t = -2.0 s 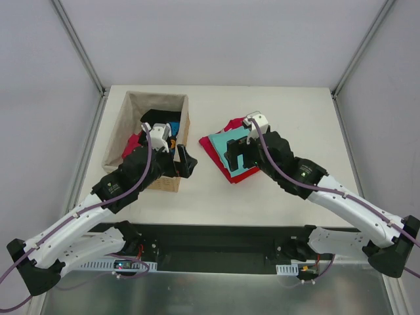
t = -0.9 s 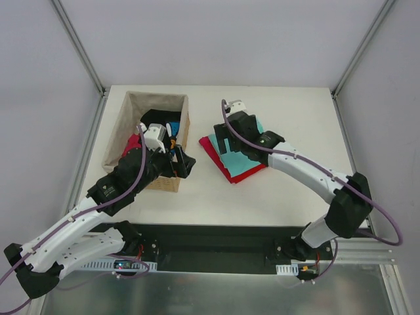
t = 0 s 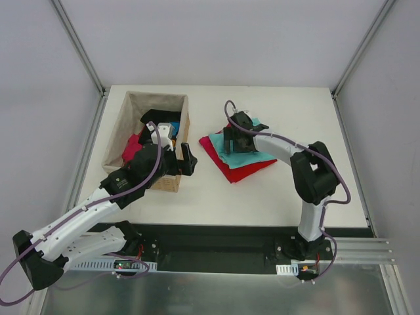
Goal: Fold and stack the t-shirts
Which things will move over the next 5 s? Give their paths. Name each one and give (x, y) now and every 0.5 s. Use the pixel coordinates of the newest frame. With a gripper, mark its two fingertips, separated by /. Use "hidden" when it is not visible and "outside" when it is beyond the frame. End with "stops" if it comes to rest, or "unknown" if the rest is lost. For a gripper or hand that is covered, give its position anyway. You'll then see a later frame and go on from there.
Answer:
teal t-shirt: (242, 144) (254, 131) (276, 120) (290, 114) (294, 115) (295, 116) (295, 116) (296, 114) (302, 108) (311, 103) (316, 102)
red folded t-shirt: (238, 150) (248, 137) (270, 123) (284, 117) (288, 117) (289, 117) (289, 117) (290, 116) (296, 111) (304, 105) (308, 105)
robot's left gripper: (173, 155)/(196, 159) (168, 153)/(192, 155) (159, 149)/(183, 149) (154, 147)/(177, 145) (157, 149)/(180, 146) (157, 149)/(180, 145) (157, 149)/(180, 146) (159, 151)/(182, 147) (157, 151)/(180, 147) (155, 149)/(178, 144) (150, 121)/(175, 119)
robot's right gripper: (230, 151)/(250, 150) (240, 134)/(259, 138) (265, 119)/(283, 126) (279, 111)/(295, 121) (274, 97)/(294, 106) (248, 132)/(268, 137) (247, 142)/(266, 146) (266, 135)/(284, 141) (272, 128)/(290, 135) (289, 119)/(306, 129) (275, 109)/(295, 119)

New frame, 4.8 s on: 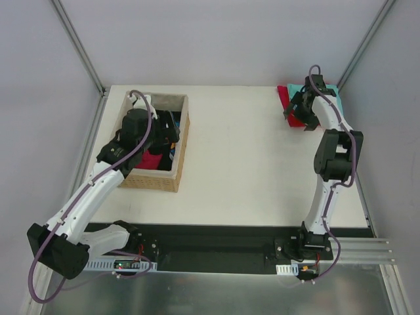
black t-shirt with daisy print: (161, 136) (161, 136) (161, 136) (161, 135) (175, 129) (212, 114) (233, 169) (237, 189) stops
robot's left gripper: (154, 132)/(179, 129) (135, 121)/(159, 116) (153, 125)/(174, 120) (170, 125)/(171, 124) (159, 94)/(160, 94) (196, 44)/(197, 44) (227, 145)/(228, 145) (222, 135)/(242, 142) (158, 96)/(185, 96) (164, 140)/(187, 141) (170, 158)/(181, 158)
robot's right gripper: (287, 118)/(304, 129) (272, 124)/(293, 133) (271, 130)/(294, 137) (270, 133)/(292, 140) (259, 138)/(282, 142) (265, 140)/(289, 145) (273, 150)/(298, 155) (276, 150)/(300, 156) (271, 153)/(294, 158) stops

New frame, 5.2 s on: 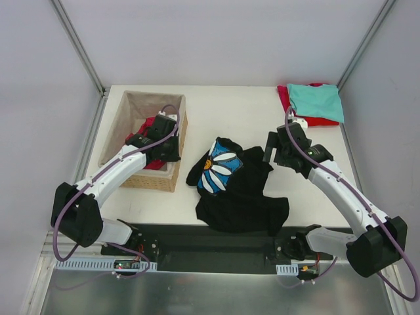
lined wicker basket: (146, 140) (122, 131) (112, 114) (105, 106) stops
crumpled pink t-shirt: (147, 144) (125, 134) (115, 115) (108, 107) stops
robot's left gripper: (176, 158)/(178, 158) (149, 145)/(151, 145) (142, 124)/(143, 124) (132, 116)/(133, 116) (110, 110)/(132, 107) (156, 91)/(182, 95) (193, 181)/(215, 189) (250, 196)/(269, 211) (269, 213)/(287, 227) (265, 214)/(284, 227) (265, 210)/(280, 218)
robot's right gripper: (268, 156)/(291, 160) (263, 156)/(286, 160) (259, 157)/(281, 161) (254, 158)/(276, 162) (251, 159)/(273, 162) (258, 160)/(280, 162) (273, 144)/(297, 149) (286, 151)/(309, 158) stops

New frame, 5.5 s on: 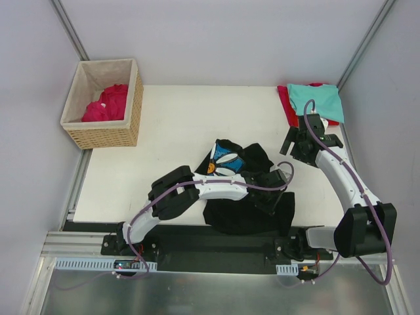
black t-shirt with daisy print: (243, 189) (229, 177) (215, 166) (211, 159) (211, 159) (212, 159) (213, 157) (216, 160) (219, 166) (222, 172) (222, 162)
robot's left gripper: (273, 214)/(273, 214) (255, 202)/(255, 202) (230, 173)/(231, 173) (208, 149)/(230, 155) (185, 191)/(206, 203) (188, 191)/(207, 204) (205, 187)/(208, 190) (226, 168)/(227, 169) (219, 86)/(220, 87) (247, 111)/(249, 112) (240, 97)/(240, 97)
robot's right gripper: (286, 153)/(308, 162) (285, 152)/(306, 161) (283, 152)/(305, 160) (282, 151)/(303, 159) (280, 154)/(301, 163) (281, 154)/(302, 163) (281, 154)/(302, 163) (280, 156)/(302, 165) stops

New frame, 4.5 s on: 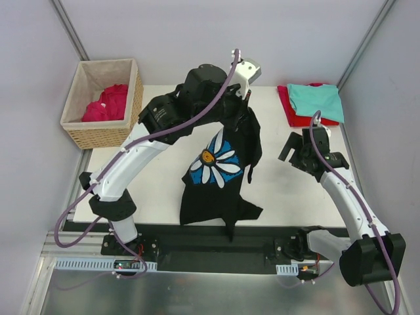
black t-shirt with daisy print: (222, 172) (222, 163) (224, 153) (224, 153) (224, 153) (224, 153) (227, 150) (236, 145) (233, 130) (221, 145) (228, 161)
robot's left gripper: (247, 112)/(249, 113) (240, 98)/(241, 98) (203, 100)/(223, 101) (194, 156)/(216, 160) (182, 177)/(204, 179) (180, 177)/(202, 180) (181, 182)/(203, 185) (186, 183)/(208, 186) (190, 184)/(212, 188) stops
robot's right gripper: (282, 156)/(303, 166) (280, 157)/(301, 166) (271, 160)/(292, 167) (249, 171)/(272, 170) (243, 187)/(258, 184) (245, 193)/(248, 192) (238, 143)/(238, 143) (241, 92)/(241, 92) (228, 62)/(228, 62) (228, 54)/(228, 54) (266, 104)/(267, 104)

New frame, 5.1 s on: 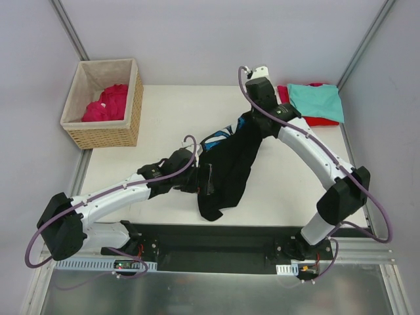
robot's left gripper: (192, 186)/(213, 190) (204, 176)/(226, 182) (199, 169)/(215, 178) (207, 170)/(222, 181) (210, 176)/(224, 189) (207, 167)/(222, 179) (204, 170)/(218, 182) (207, 174)/(221, 185) (213, 181)/(224, 190) (216, 184)/(221, 189) (217, 185)/(218, 185)
robot's right gripper: (266, 105)/(266, 105) (248, 112)/(266, 109) (258, 132)/(279, 131) (256, 134)/(275, 134) (256, 138)/(275, 137) (255, 138)/(273, 138) (256, 142)/(274, 142) stops

